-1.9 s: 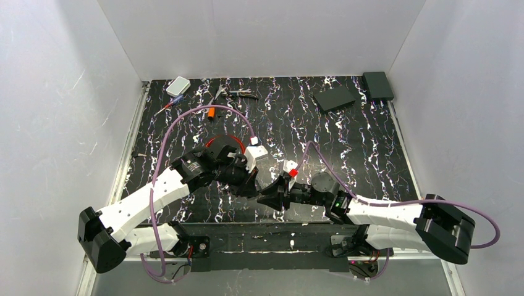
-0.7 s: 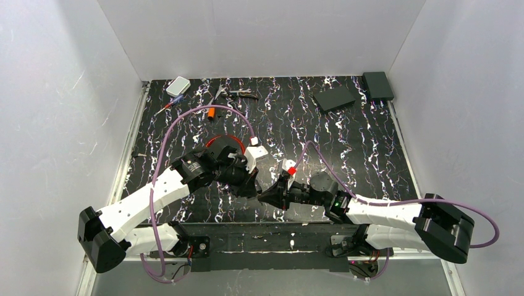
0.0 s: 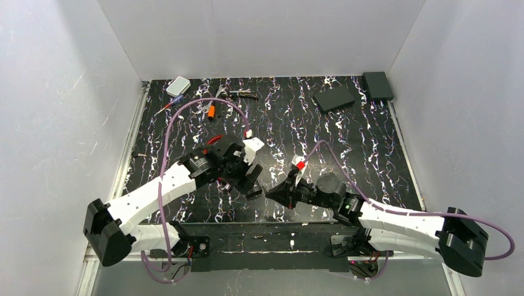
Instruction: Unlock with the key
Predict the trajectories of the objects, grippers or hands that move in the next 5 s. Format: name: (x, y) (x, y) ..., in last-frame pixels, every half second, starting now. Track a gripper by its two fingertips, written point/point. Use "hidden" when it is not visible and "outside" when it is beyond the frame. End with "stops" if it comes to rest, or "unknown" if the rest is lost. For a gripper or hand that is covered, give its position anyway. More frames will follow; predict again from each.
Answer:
red cable lock: (225, 160) (225, 160) (225, 160) (223, 160) (220, 160) (219, 161) (215, 163) (203, 166) (198, 169) stops
small metal key: (265, 193) (274, 192) (279, 193) (282, 193) (283, 193) (280, 194) (280, 194) (281, 195) (282, 195) (280, 197) (275, 200)
left gripper: (244, 192)/(255, 183) (232, 181)/(242, 180) (230, 184)/(241, 182) (227, 178)/(237, 178) (219, 173)/(229, 173) (218, 176)/(231, 175) (221, 180)/(232, 178) (216, 180)/(227, 178) (215, 178)/(226, 174) (215, 177)/(227, 172) (215, 183)/(228, 178)
right gripper: (265, 195)/(266, 193) (274, 195)/(275, 193) (279, 197)/(279, 194) (282, 197)/(283, 195) (283, 197)/(283, 195) (279, 198)/(280, 195) (280, 198)/(281, 195) (281, 199)/(282, 196) (282, 199)/(282, 197) (280, 200)/(281, 197) (275, 202)/(276, 199)

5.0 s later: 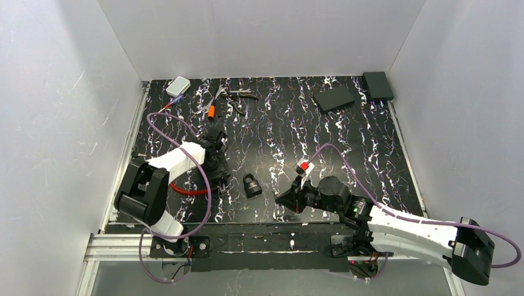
red cable lock: (195, 171) (195, 171) (197, 166) (203, 160) (205, 158) stops
small metal key: (275, 200) (275, 200) (268, 202) (255, 201) (240, 196) (229, 191) (229, 187) stops
left gripper: (215, 184)/(228, 179) (215, 182)/(225, 178) (217, 174)/(226, 171) (223, 166)/(231, 162) stops
right gripper: (275, 202)/(276, 200) (275, 201)/(276, 199) (268, 201)/(269, 199) (254, 199)/(254, 197) (241, 195)/(241, 192) (230, 190)/(230, 187) (231, 186)/(231, 183) stops

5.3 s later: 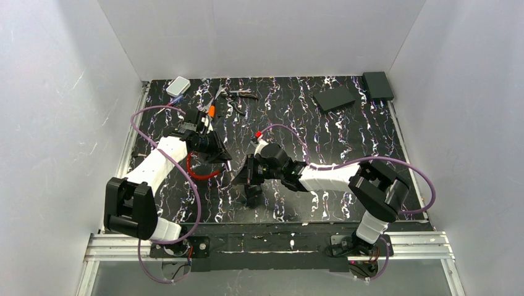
red cable lock: (206, 155) (206, 155) (206, 155) (206, 155) (207, 154) (207, 153) (210, 151) (214, 149) (216, 148) (219, 147) (220, 145)
small metal key: (231, 182) (230, 181) (230, 180) (229, 178) (229, 177) (230, 175) (233, 173) (237, 169) stops
left gripper: (224, 162)/(232, 158) (224, 162)/(231, 158) (223, 161)/(231, 157) (223, 161)/(230, 157) (223, 160)/(230, 156) (224, 160)/(232, 155) (226, 157)/(233, 153) (229, 155)/(236, 151) stops
right gripper: (232, 182)/(232, 180) (232, 181)/(232, 179) (231, 180)/(231, 177) (230, 178)/(230, 176) (230, 177)/(230, 175) (231, 176)/(231, 174) (234, 174)/(234, 172) (237, 172)/(237, 169) stops

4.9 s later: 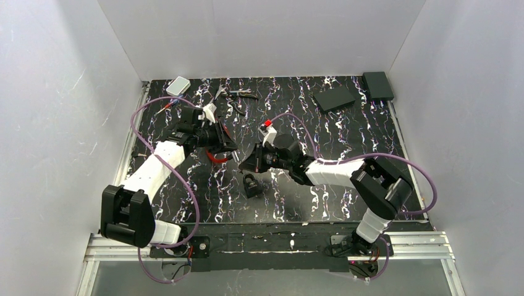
left gripper: (231, 152)/(237, 148) (232, 153)/(238, 149) (232, 154)/(239, 150) (232, 155)/(239, 151) (231, 160)/(239, 155) (230, 168)/(238, 162) (228, 176)/(237, 168) (229, 177)/(239, 168) (234, 171)/(244, 162) (234, 169)/(244, 161) (234, 166)/(243, 159)

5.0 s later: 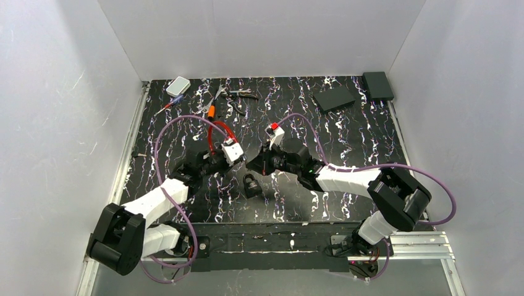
red cable lock: (225, 142) (223, 139) (223, 136) (226, 133) (227, 135) (226, 132) (230, 130) (232, 129) (222, 135) (231, 142) (236, 145)
small metal key: (245, 166) (243, 165) (239, 164) (233, 163) (230, 163) (228, 162) (226, 159) (225, 157) (234, 159) (241, 171) (245, 174)
left gripper: (234, 166)/(243, 159) (232, 162)/(239, 155) (229, 158)/(236, 153) (227, 158)/(234, 155) (227, 158)/(233, 155) (224, 156)/(230, 155) (223, 150)/(228, 155) (223, 147)/(228, 154) (227, 151)/(233, 158) (233, 157)/(237, 165) (237, 160)/(241, 167)
right gripper: (246, 167)/(246, 164) (243, 166)/(243, 164) (239, 166)/(239, 163) (233, 164)/(233, 162) (230, 164)/(230, 162) (228, 164)/(228, 161) (226, 162)/(226, 160) (225, 160)/(225, 158) (234, 161)/(234, 158) (245, 158)/(245, 155) (243, 162)/(243, 157)

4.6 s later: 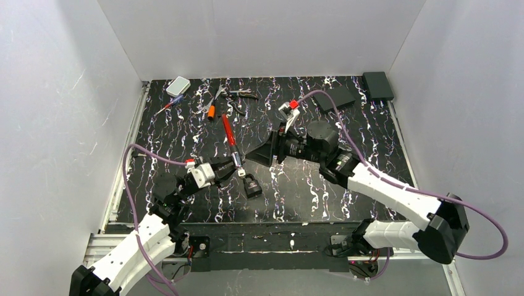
red cable lock: (232, 142) (237, 145) (240, 147) (240, 148) (238, 147) (238, 146) (238, 145) (238, 141) (241, 136) (245, 129) (249, 122)
small metal key: (242, 173) (245, 174) (248, 176) (251, 176) (254, 175) (256, 174) (259, 173) (260, 170) (260, 160) (263, 148) (274, 133)
left gripper: (233, 158)/(237, 166) (238, 160)/(242, 167) (241, 161)/(245, 169) (243, 162)/(247, 169) (244, 160)/(248, 168) (245, 159)/(249, 167) (247, 158)/(251, 165) (248, 148)/(252, 157) (245, 142)/(250, 153) (227, 136)/(246, 146) (211, 129)/(241, 140)
right gripper: (246, 158)/(246, 155) (243, 162)/(243, 157) (242, 166)/(241, 159) (245, 167)/(243, 159) (246, 166)/(243, 158) (247, 164)/(243, 157) (248, 162)/(244, 154) (251, 160)/(247, 152) (252, 150)/(249, 143) (256, 137)/(253, 131) (268, 123)/(265, 116)

